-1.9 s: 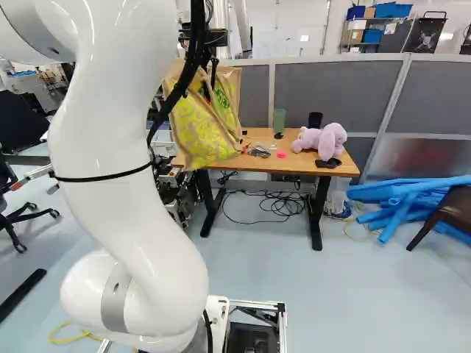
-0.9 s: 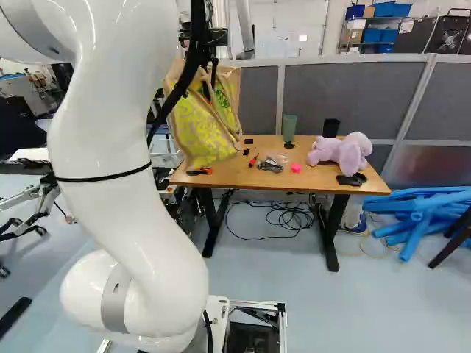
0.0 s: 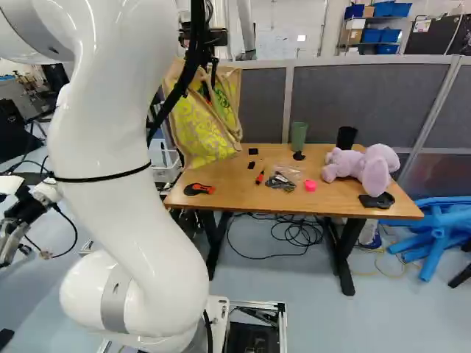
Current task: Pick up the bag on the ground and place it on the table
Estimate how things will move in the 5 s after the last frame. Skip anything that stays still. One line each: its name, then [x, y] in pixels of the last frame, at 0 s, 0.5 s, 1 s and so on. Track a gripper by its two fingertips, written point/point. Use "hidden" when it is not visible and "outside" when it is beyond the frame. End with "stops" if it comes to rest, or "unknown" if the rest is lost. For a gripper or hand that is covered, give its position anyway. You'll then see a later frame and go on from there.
yellow patterned tote bag: [204, 115] [203, 115] [203, 115] [204, 115] [205, 116] [206, 124] [205, 130] [207, 135] [208, 137] [208, 138] [209, 140]
black gripper with orange fingertips: [206, 102]/[210, 102] [206, 102]/[210, 102] [206, 102]/[210, 102] [206, 103]/[210, 103] [205, 106]/[209, 106] [206, 113]/[210, 113] [206, 120]/[210, 120] [206, 125]/[209, 125] [205, 127]/[210, 127] [203, 128]/[211, 127] [197, 125]/[215, 124]

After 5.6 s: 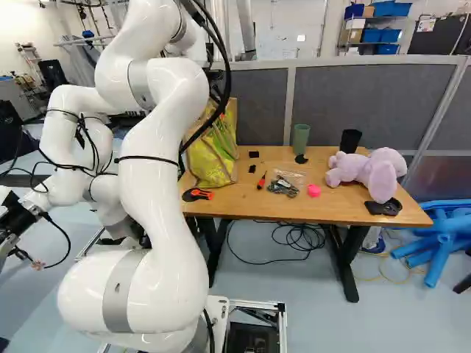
black gripper with orange fingertips: [191, 121]/[219, 120] [190, 112]/[219, 111] [189, 103]/[219, 101] [188, 94]/[219, 93] [186, 85]/[218, 84] [184, 78]/[216, 76] [183, 73]/[216, 71] stops

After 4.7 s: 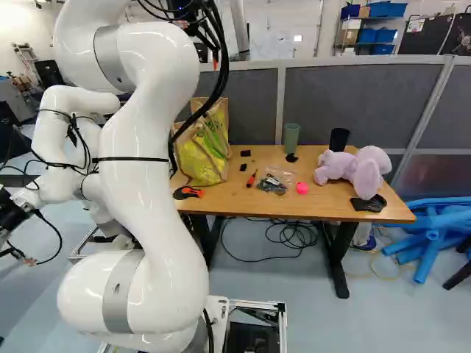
yellow patterned tote bag: [202, 143] [201, 140] [201, 137] [201, 134] [203, 131] [205, 129] stops
black gripper with orange fingertips: [183, 73]/[216, 71] [183, 73]/[216, 71] [183, 72]/[216, 70] [183, 72]/[216, 70] [183, 72]/[216, 70] [183, 72]/[216, 70] [183, 72]/[216, 70] [184, 73]/[216, 70] [184, 74]/[217, 72] [186, 80]/[219, 77] [190, 88]/[223, 86]

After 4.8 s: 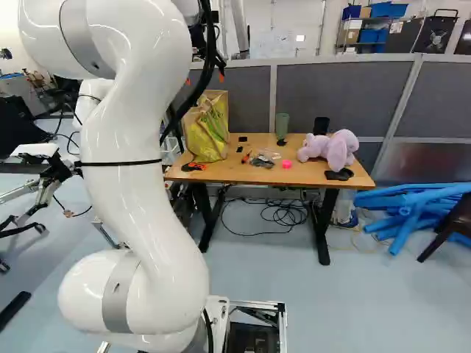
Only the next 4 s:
black gripper with orange fingertips: [188, 85]/[222, 82] [193, 93]/[226, 92] [196, 104]/[230, 104] [199, 117]/[233, 118] [200, 130]/[235, 130] [202, 142]/[238, 142] [201, 153]/[238, 155] [200, 162]/[238, 164] [199, 167]/[238, 169]

